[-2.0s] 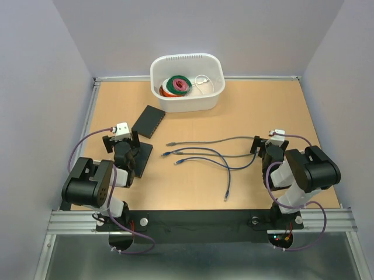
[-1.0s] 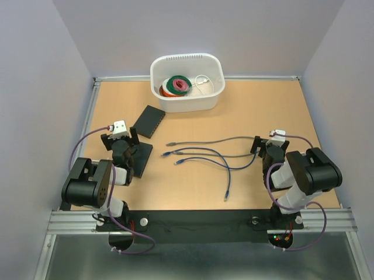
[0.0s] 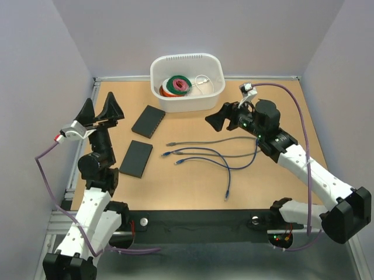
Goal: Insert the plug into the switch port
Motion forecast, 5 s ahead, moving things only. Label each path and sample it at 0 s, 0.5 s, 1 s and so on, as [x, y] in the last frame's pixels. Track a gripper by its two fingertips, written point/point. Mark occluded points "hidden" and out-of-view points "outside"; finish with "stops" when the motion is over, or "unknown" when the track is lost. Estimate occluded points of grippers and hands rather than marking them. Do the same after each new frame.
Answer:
blue ethernet cable: [221, 164] [221, 164] [221, 164] [221, 164] [221, 164] [221, 165] [222, 165] [223, 169] [226, 179] [220, 181] [204, 180]
robot's left gripper: [91, 97]/[111, 91] [104, 99]/[124, 95] [111, 124]/[129, 121] [113, 125]/[129, 121] [113, 125]/[130, 121] [113, 125]/[130, 121] [113, 125]/[130, 122] [114, 125]/[130, 122] [114, 125]/[130, 122] [118, 124]/[134, 122] [152, 124]/[166, 131]
robot's right gripper: [205, 118]/[219, 113] [179, 157]/[192, 145] [180, 160]/[188, 152] [178, 165]/[183, 158] [176, 168]/[181, 160] [177, 167]/[181, 159] [182, 162]/[187, 155] [183, 163]/[186, 159] [187, 164]/[187, 164] [187, 154]/[187, 154] [179, 146]/[179, 146]

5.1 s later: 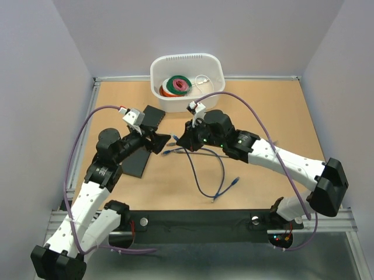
blue ethernet cable: [201, 180] [193, 178] [192, 178] [189, 177] [189, 178] [188, 179] [187, 180] stops
robot's left gripper: [157, 127]/[169, 135] [160, 128]/[170, 137] [161, 126]/[169, 131] [162, 124]/[166, 125] [167, 125]/[170, 126] [170, 125]/[170, 125] [164, 127]/[164, 127] [162, 129]/[162, 129] stops
robot's right gripper: [177, 143]/[177, 143] [170, 139]/[170, 139] [170, 140]/[170, 140] [172, 138]/[172, 138] [172, 138]/[172, 138] [172, 141]/[172, 140] [172, 138]/[179, 131] [167, 142]/[172, 137] [165, 142]/[170, 137] [165, 140]/[168, 138] [166, 140]/[167, 139]

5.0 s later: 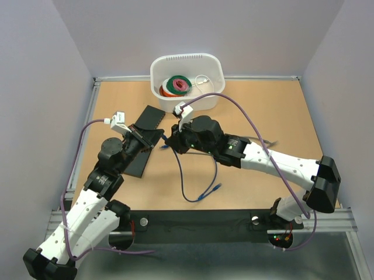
blue ethernet cable: [186, 181] [190, 191] [198, 207] [192, 206] [188, 205] [185, 206] [184, 205] [183, 205] [183, 205] [181, 205] [179, 206]
robot's left gripper: [162, 130]/[162, 130] [141, 142]/[156, 137] [121, 141]/[137, 133] [112, 142]/[127, 133] [117, 146]/[130, 138] [122, 150]/[135, 142] [126, 151]/[139, 144] [127, 150]/[140, 143] stops
robot's right gripper: [166, 139]/[167, 139] [175, 152]/[176, 152] [175, 165]/[176, 165] [166, 165]/[167, 165] [155, 173]/[155, 172] [153, 176]/[153, 176] [152, 174]/[152, 174] [152, 173]/[152, 173] [149, 176]/[150, 175] [149, 174]/[149, 173] [148, 173]/[148, 173]

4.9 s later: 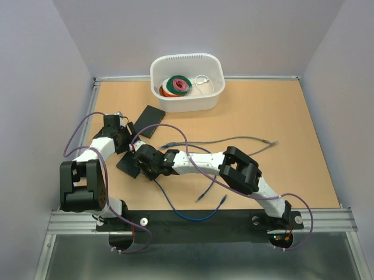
blue ethernet cable: [179, 206] [173, 206] [174, 207] [184, 206] [196, 212] [200, 218] [199, 222] stops
blue ethernet cable: [205, 159] [205, 159] [205, 159] [211, 159] [217, 159] [219, 159] stops
black network switch: [135, 159] [134, 160] [135, 159] [150, 160] [162, 161] [164, 162] [164, 163] [166, 163] stops
gray ethernet cable: [227, 155] [227, 155] [227, 155] [229, 155] [232, 156] [233, 156] [233, 156] [238, 157] stops
robot's left gripper: [129, 148]/[141, 142] [129, 148]/[142, 142] [130, 147]/[142, 142] [141, 153]/[153, 146] [153, 150]/[165, 143] [155, 149]/[167, 144] [154, 155]/[166, 150] [159, 152]/[170, 148] stops
robot's right gripper: [148, 174]/[149, 173] [143, 172]/[143, 171] [149, 171]/[150, 170] [173, 156]/[173, 156] [189, 158]/[190, 157] [184, 172]/[185, 172] [182, 174]/[183, 174] [180, 178]/[180, 177] [177, 177]/[178, 176] stops

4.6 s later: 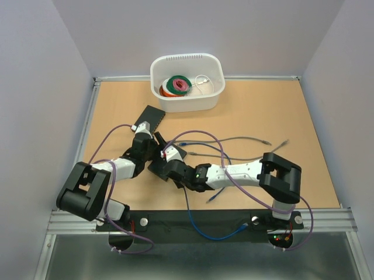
blue ethernet cable: [198, 222] [197, 223] [197, 224] [197, 224] [195, 224] [183, 221] [182, 220] [183, 220] [188, 224] stops
black network switch: [167, 162] [167, 162] [168, 163] [168, 163] [167, 163] [162, 161] [160, 160] [160, 156] [160, 156] [161, 158] [161, 159]
robot's left gripper: [160, 151]/[171, 146] [160, 150]/[171, 146] [161, 151]/[171, 146] [157, 154]/[166, 148] [159, 154]/[168, 148] [167, 159]/[174, 151] [155, 154]/[167, 147] [146, 150]/[158, 142] [144, 150]/[155, 143] [147, 154]/[158, 147] [147, 155]/[157, 148]
robot's right gripper: [176, 176]/[177, 175] [176, 178]/[176, 177] [175, 178]/[176, 178] [175, 179]/[176, 178] [174, 179]/[175, 178] [164, 176]/[165, 175] [158, 172]/[159, 171] [167, 173]/[168, 172] [172, 175]/[173, 175] stops

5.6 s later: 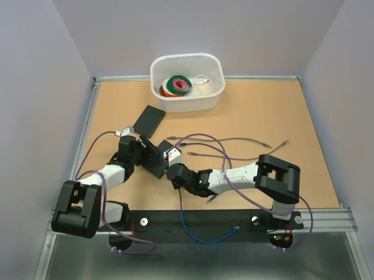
blue ethernet cable: [189, 226] [191, 227] [191, 227] [191, 226] [191, 225] [190, 225] [190, 225] [185, 220] [175, 214] [172, 215] [173, 217]
black network switch: [161, 159] [161, 159] [161, 159] [161, 159] [161, 159] [161, 159] [161, 159] [158, 157] [156, 154] stops
robot's left gripper: [147, 155]/[158, 148] [147, 155]/[158, 149] [147, 155]/[158, 148] [147, 155]/[158, 148] [147, 155]/[158, 148] [147, 154]/[158, 148] [148, 155]/[158, 149] [150, 152]/[160, 145] [157, 149]/[166, 143] [157, 151]/[166, 145] [159, 158]/[169, 152]
robot's right gripper: [171, 175]/[172, 175] [173, 177]/[174, 177] [171, 177]/[172, 176] [170, 175]/[171, 174] [171, 175]/[171, 174] [170, 173]/[171, 173] [171, 174]/[171, 173] [169, 172]/[170, 172] [155, 164]/[156, 163] [152, 164]/[157, 161] [166, 161]/[173, 158]

